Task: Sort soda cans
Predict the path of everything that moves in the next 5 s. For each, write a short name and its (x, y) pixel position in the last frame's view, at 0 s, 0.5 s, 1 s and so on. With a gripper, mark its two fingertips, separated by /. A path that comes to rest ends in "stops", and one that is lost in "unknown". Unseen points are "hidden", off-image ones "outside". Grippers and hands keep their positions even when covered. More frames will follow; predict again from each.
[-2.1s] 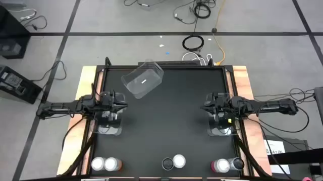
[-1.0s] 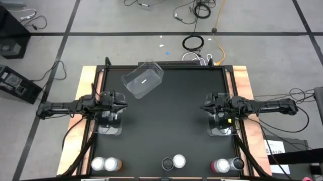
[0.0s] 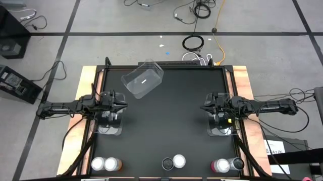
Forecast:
clear plastic bin: (221, 114) (221, 114) (221, 114) (221, 114) (221, 114) (221, 114) (221, 114) (220, 115) (220, 114) (213, 113) (201, 110)
right gripper: (200, 107)/(200, 108) (201, 102)/(201, 103) (202, 97)/(202, 98) (203, 96)/(203, 98) (204, 97)/(205, 102) (204, 99)/(206, 106) (204, 102)/(206, 109) (205, 107)/(205, 110) (205, 109)/(205, 111) (198, 107)/(199, 109) (186, 104)/(186, 106)

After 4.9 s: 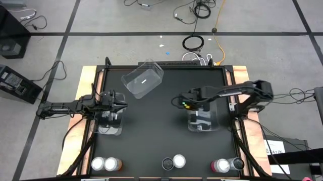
clear plastic bin: (202, 110) (193, 107) stops
left gripper: (128, 106)/(128, 104) (128, 106)/(128, 104) (128, 106)/(128, 104) (128, 106)/(128, 104) (128, 106)/(128, 104) (128, 106)/(128, 104) (131, 102)/(131, 100) (135, 95)/(135, 94) (140, 89)/(140, 87) (142, 93)/(150, 84) (139, 86)/(147, 77)
right gripper: (188, 104)/(188, 106) (180, 102)/(180, 104) (180, 101)/(180, 105) (180, 97)/(181, 103) (182, 102)/(183, 108) (183, 112)/(184, 119) (186, 117)/(187, 124) (191, 118)/(190, 124) (196, 120)/(194, 124) (203, 112)/(203, 114) (204, 108)/(204, 110)

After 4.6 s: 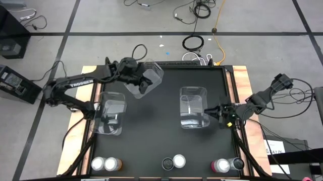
left gripper: (143, 94)/(152, 83) (138, 84)/(145, 76) (132, 75)/(139, 68) (133, 76)/(140, 69) (134, 76)/(140, 70) (134, 76)/(141, 71) (134, 75)/(141, 71) (137, 73)/(141, 70) (140, 73)/(142, 71) (142, 74)/(144, 73) (143, 76)/(144, 74)
right gripper: (204, 110)/(204, 112) (204, 107)/(204, 109) (204, 105)/(204, 106) (203, 104)/(203, 105) stops

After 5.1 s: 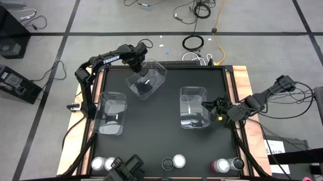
clear plastic bin: (146, 79) (152, 87) (159, 94) (162, 100) (162, 105) (163, 108) stops
left gripper: (143, 76)/(144, 74) (149, 83)/(150, 82) (154, 91)/(155, 89) (158, 98)/(158, 96) (159, 104)/(160, 102) (161, 107)/(161, 105) (162, 107)/(163, 105) (162, 108)/(162, 103) (149, 107)/(150, 103) (134, 107)/(135, 102) (119, 107)/(120, 102)

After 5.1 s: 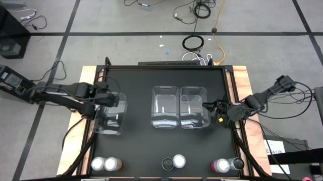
clear plastic bin: (111, 114) (111, 114) (111, 114) (111, 114) (113, 113) (121, 109) (134, 105) (138, 105) stops
left gripper: (116, 107)/(117, 102) (114, 109)/(117, 103) (123, 108)/(125, 103) (128, 109)/(129, 105) (130, 110)/(130, 107) (136, 108)/(137, 106) (147, 103)/(148, 101) (152, 103)/(152, 101) (153, 102)/(153, 98) (147, 110)/(149, 103) (131, 125)/(136, 118)

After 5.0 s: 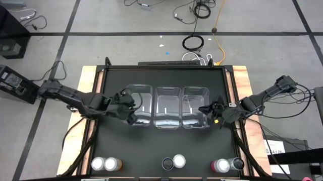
left gripper: (131, 125)/(136, 118) (132, 115)/(131, 111) stops
right gripper: (199, 107)/(198, 110) (193, 111)/(192, 113) (193, 115)/(192, 117) (193, 117)/(193, 119) (193, 117)/(193, 120) (193, 115)/(192, 118) (192, 113)/(192, 116) (194, 112)/(193, 114) (197, 114)/(195, 117) (197, 119)/(195, 122) (196, 124)/(194, 127)

